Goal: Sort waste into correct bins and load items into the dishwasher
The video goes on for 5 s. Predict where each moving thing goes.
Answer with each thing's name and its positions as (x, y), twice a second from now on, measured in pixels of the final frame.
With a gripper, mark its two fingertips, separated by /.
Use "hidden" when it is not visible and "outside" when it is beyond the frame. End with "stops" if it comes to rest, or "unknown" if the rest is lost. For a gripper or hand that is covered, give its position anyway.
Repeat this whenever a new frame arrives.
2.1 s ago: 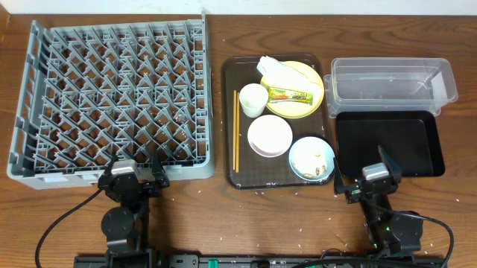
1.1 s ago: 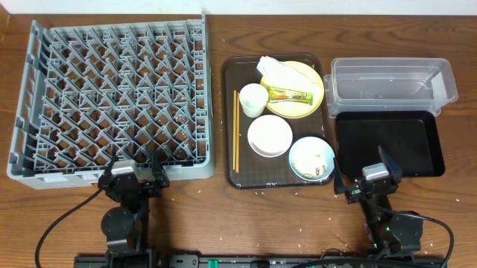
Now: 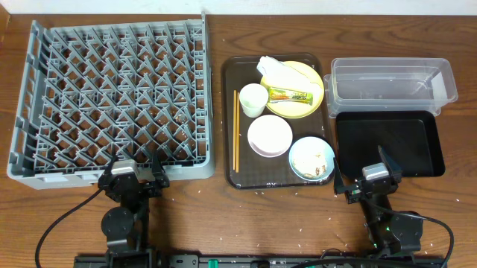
right gripper: (335, 159)/(379, 147) (335, 159)/(379, 147) (335, 159)/(379, 147) (335, 159)/(379, 147) (335, 159)/(379, 147) (336, 155)/(383, 142) (334, 150)/(380, 130) (318, 94)/(350, 80) (299, 72)/(322, 58) (287, 84)/(301, 64) (287, 97)/(286, 73)

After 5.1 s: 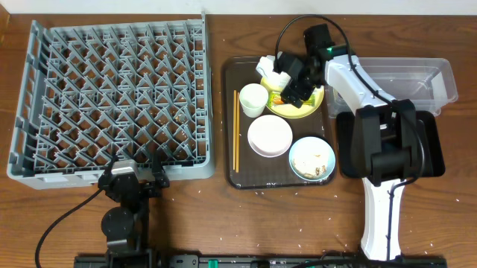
yellow-green snack wrapper: (292, 98) (297, 90) (348, 84) (388, 80) (382, 83) stops
white paper napkin: (286, 77) (291, 74) (347, 83) (393, 91) stops
light blue bowl: (312, 159) (312, 159) (312, 159) (312, 159) (312, 159) (312, 159) (312, 159) (312, 152) (349, 135) (377, 134) (383, 137)
rice and food scraps: (310, 162) (310, 162) (310, 162) (310, 162) (310, 162) (310, 162) (310, 162) (311, 155) (348, 138) (378, 145) (381, 158)
right gripper: (287, 99)/(283, 75) (294, 89)/(290, 78) (348, 87)/(346, 78) (385, 80)/(385, 70) (350, 64)/(347, 51) (278, 148)/(277, 131) (286, 167)/(297, 161) (287, 161)/(295, 156) (328, 138)/(336, 136) (365, 126)/(372, 124) (382, 126)/(388, 124)

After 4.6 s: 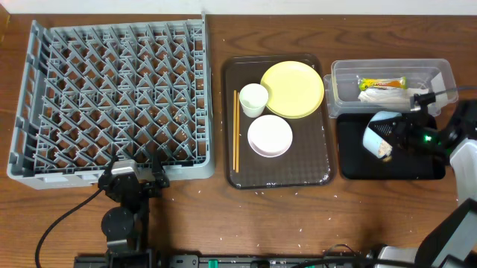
light blue bowl: (382, 135) (384, 137) (385, 139) (382, 143) (355, 150) (329, 158) (315, 159) stops
rice and food scraps: (382, 147) (381, 160) stops
white cup: (253, 100) (253, 100) (253, 100) (253, 100) (253, 100) (253, 100) (253, 100) (253, 101) (258, 91) (266, 75) (264, 75)
left gripper: (114, 156)/(156, 153) (114, 156)/(156, 153) (114, 156)/(156, 153) (114, 156)/(156, 153) (114, 156)/(156, 153) (114, 156)/(156, 153) (114, 156)/(156, 153) (114, 156)/(156, 153) (114, 156)/(156, 153) (122, 154)/(161, 152) (147, 138)/(177, 142)
right gripper: (370, 125)/(378, 122) (385, 127)/(391, 124) (391, 127)/(396, 124) (388, 130)/(393, 127) (349, 145)/(356, 142) (311, 159)/(319, 156) (288, 156)/(305, 151) (268, 123)/(280, 120) (261, 93)/(269, 89) (272, 78)/(277, 70) (273, 78)/(274, 69)

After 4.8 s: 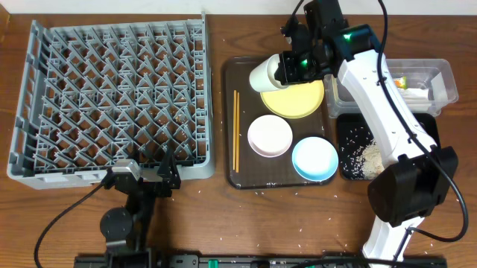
white cup: (268, 74) (256, 76) (244, 79) (233, 90) (221, 101) (214, 106) (209, 114) (202, 107) (183, 91) (179, 117) (186, 150)
left gripper: (134, 151)/(170, 150) (166, 119)/(187, 132) (198, 88)/(203, 114) (203, 96)/(205, 119) (208, 103)/(206, 125) (209, 106)/(207, 124) (209, 109)/(206, 123) (201, 102)/(199, 117) (180, 84)/(182, 103) (178, 111)/(182, 121) (178, 150)/(197, 145)
right gripper: (277, 77)/(279, 69) (267, 79)/(268, 70) (257, 80)/(257, 71) (246, 89)/(245, 81) (235, 97)/(232, 90) (229, 102)/(226, 94) (225, 109)/(221, 100) (234, 105)/(233, 96) (256, 93)/(262, 88) (269, 93)/(275, 88) (269, 96)/(276, 91)

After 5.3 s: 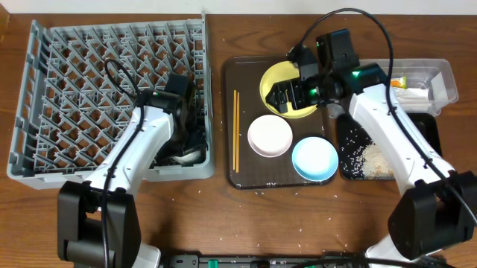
pale pink bowl: (270, 136) (270, 136) (270, 136) (270, 136) (266, 129) (256, 113) (246, 98) hidden (155, 89) (160, 99) (165, 97)
left gripper: (176, 154)/(200, 149) (173, 151)/(202, 141) (187, 143)/(215, 133) (230, 136)/(248, 132) (254, 132)/(265, 131) (241, 115)/(252, 115) (228, 98)/(238, 99) (161, 68)/(172, 69) (138, 92)/(147, 87) (144, 103)/(152, 96) (148, 101)/(157, 95)
right gripper: (267, 100)/(274, 95) (278, 123)/(285, 120) (287, 134)/(294, 132) (317, 112)/(321, 104) (356, 86)/(355, 71) (348, 87)/(349, 72) (341, 89)/(344, 73) stops

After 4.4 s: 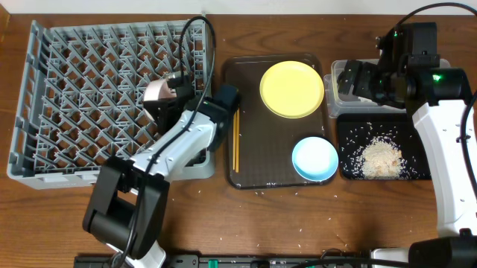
pale pink bowl: (160, 99) (164, 97) (169, 95) (169, 94) (159, 96) (166, 98) (181, 104) (183, 110) stops
left gripper: (143, 103)/(151, 97) (147, 101)/(156, 95) (152, 99)/(160, 93) (152, 97)/(161, 92) (142, 97)/(151, 92) (150, 100)/(159, 95) (165, 109)/(174, 102) (175, 109)/(194, 98) (216, 128)/(240, 120) (261, 150)/(286, 145) (278, 153)/(297, 151)

